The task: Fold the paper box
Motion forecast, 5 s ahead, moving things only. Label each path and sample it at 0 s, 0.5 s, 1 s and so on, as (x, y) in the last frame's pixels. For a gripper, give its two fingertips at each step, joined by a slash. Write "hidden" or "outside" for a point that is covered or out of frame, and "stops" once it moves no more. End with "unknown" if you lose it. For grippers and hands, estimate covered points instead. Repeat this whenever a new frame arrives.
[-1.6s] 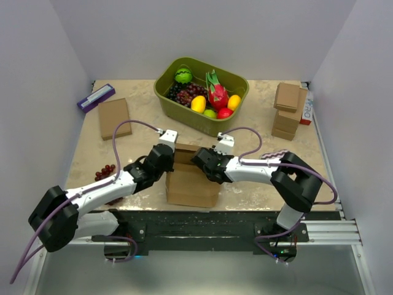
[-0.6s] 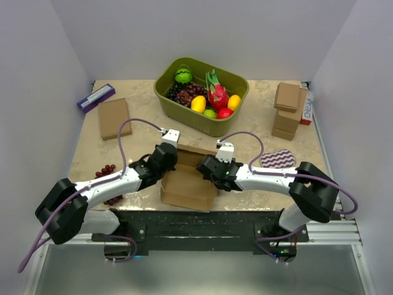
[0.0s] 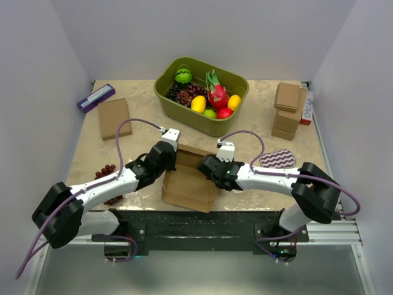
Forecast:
brown paper box: (192, 178) (193, 180) (194, 182) (196, 186) (197, 189) (198, 182) (195, 172) (188, 164) (191, 161) (194, 157) (196, 162)
robot's left gripper: (172, 156)/(175, 157) (169, 153)/(182, 158) (175, 138)/(188, 149) (186, 147)/(195, 163) (185, 163)/(191, 173) (185, 168)/(185, 168) (173, 161)/(173, 161) (165, 157)/(165, 157) (160, 152)/(172, 160) (166, 129)/(182, 142) (174, 133)/(187, 149)
robot's right gripper: (213, 171)/(222, 172) (214, 169)/(221, 170) (213, 161)/(214, 161) (212, 167)/(212, 166) (210, 170)/(211, 169) (204, 171)/(218, 168) (221, 143)/(240, 146) (211, 159)/(228, 164) (213, 161)/(213, 161) (212, 140)/(212, 140) (212, 147)/(212, 147)

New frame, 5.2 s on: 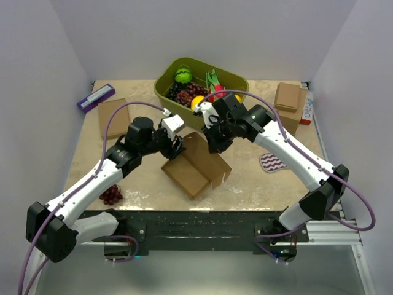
brown paper box: (196, 165) (197, 164) (200, 156) (203, 152) stops
purple zigzag sponge: (277, 160) (277, 160) (277, 160) (277, 160) (277, 160) (276, 159) (265, 145) (223, 154) (205, 159) (203, 162) (202, 162)
robot's left gripper: (178, 137)/(186, 147) (184, 145)/(184, 145) (177, 142)/(177, 142) (179, 142)/(180, 142) (171, 138)/(187, 144) (159, 127)/(178, 133) (153, 124)/(173, 130) (150, 123)/(171, 129) stops
robot's right gripper: (211, 150)/(211, 150) (212, 152)/(212, 152) (226, 131)/(246, 127) (259, 150)/(277, 160) (271, 159)/(281, 171) (273, 163)/(274, 164) (267, 153)/(267, 153) (218, 165)/(218, 165) (202, 167)/(202, 167) (204, 170)/(204, 170) (200, 165)/(203, 171)

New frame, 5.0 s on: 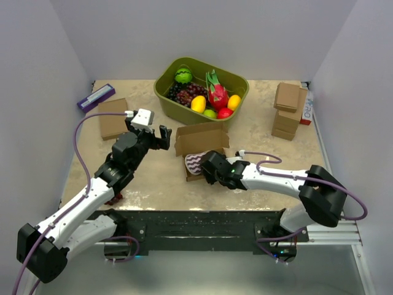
brown paper box: (203, 151) (203, 151) (203, 151) (203, 151) (202, 151) (202, 151) (205, 150) (208, 153) (210, 156) (211, 158) (212, 159)
robot's left gripper: (149, 124)/(170, 129) (149, 124)/(171, 129) (158, 130)/(178, 136) (162, 150)/(180, 153) (170, 151)/(178, 153) (178, 148)/(178, 148) (185, 138)/(186, 138) (189, 142)/(190, 142) (191, 146)/(191, 146) stops
robot's right gripper: (201, 165)/(203, 171) (198, 159)/(205, 173) (211, 134)/(226, 141) (220, 134)/(236, 132) (217, 135)/(227, 132) (223, 137)/(223, 137) (228, 138)/(228, 138) (231, 144)/(231, 144) (226, 149)/(237, 152) (234, 153)/(245, 156) (242, 154)/(248, 155)

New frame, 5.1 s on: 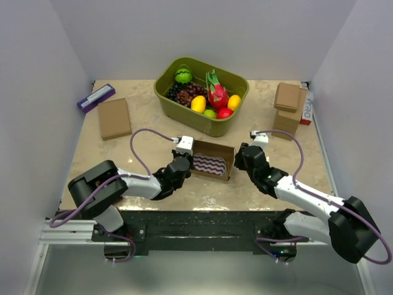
brown paper box: (212, 160) (211, 162) (210, 165) (210, 166) (211, 167) (212, 167) (212, 167) (208, 169) (199, 174) (189, 177) (189, 178)
purple zigzag sponge: (208, 164) (208, 166) (208, 168) (208, 170) (208, 171) (208, 169) (208, 170) (205, 173) (196, 178) (188, 184) (186, 183)
robot's left gripper: (191, 149)/(191, 149) (191, 151)/(191, 151) (192, 154)/(192, 154) (193, 157)/(193, 157) (192, 159)/(192, 159) (190, 159)/(190, 159) (190, 158)/(190, 158) (190, 158)/(190, 158) (178, 165)/(189, 169) (172, 166)/(189, 172) (163, 171)/(182, 176)
robot's right gripper: (236, 155)/(241, 156) (231, 158)/(235, 158) (235, 162)/(243, 164) (228, 168)/(235, 170) (235, 166)/(246, 170) (240, 156)/(252, 160) (249, 155)/(260, 160) (225, 154)/(236, 157) (206, 163)/(217, 165) (205, 168)/(216, 170) (205, 168)/(216, 170)

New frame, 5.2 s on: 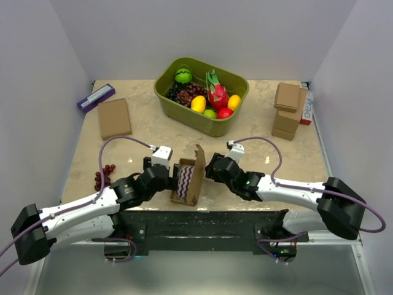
robot's left gripper: (159, 170)/(178, 175) (178, 156)/(195, 163) (175, 165)/(191, 170) (168, 168)/(185, 173) (154, 170)/(172, 170) (152, 187)/(169, 186) (168, 190)/(184, 191) (159, 172)/(177, 172) (154, 154)/(175, 159) (152, 158)/(171, 162) (156, 159)/(171, 162)
robot's right gripper: (206, 168)/(217, 170) (209, 166)/(220, 168) (210, 167)/(221, 169) (209, 168)/(223, 170) (209, 174)/(223, 177) (205, 177)/(219, 179) (194, 147)/(208, 148) (215, 144)/(229, 147) (222, 168)/(232, 169) (212, 179)/(223, 178) (208, 177)/(216, 176)

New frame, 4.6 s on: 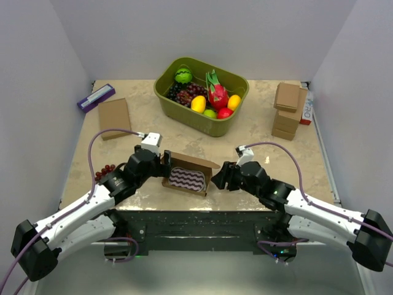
brown paper box: (189, 173) (189, 173) (188, 173) (187, 173) (187, 175) (189, 177) (189, 178) (189, 180) (190, 181) (194, 181) (199, 179)
robot's left gripper: (153, 159)/(171, 163) (156, 159)/(171, 162) (162, 159)/(170, 161) (169, 161)/(170, 161) (169, 166)/(169, 166) (168, 167)/(168, 167) (171, 169)/(171, 169) (172, 171)/(172, 171) (174, 173)/(174, 173) (166, 181)/(171, 182) (164, 172)/(181, 176)
robot's right gripper: (212, 179)/(222, 178) (208, 176)/(216, 175) (206, 174)/(212, 174) (202, 174)/(206, 173) (202, 180)/(206, 180) (204, 194)/(216, 192) (202, 173)/(212, 172) (187, 173)/(193, 173) (186, 172)/(192, 172) (185, 186)/(190, 186) (188, 189)/(194, 189)

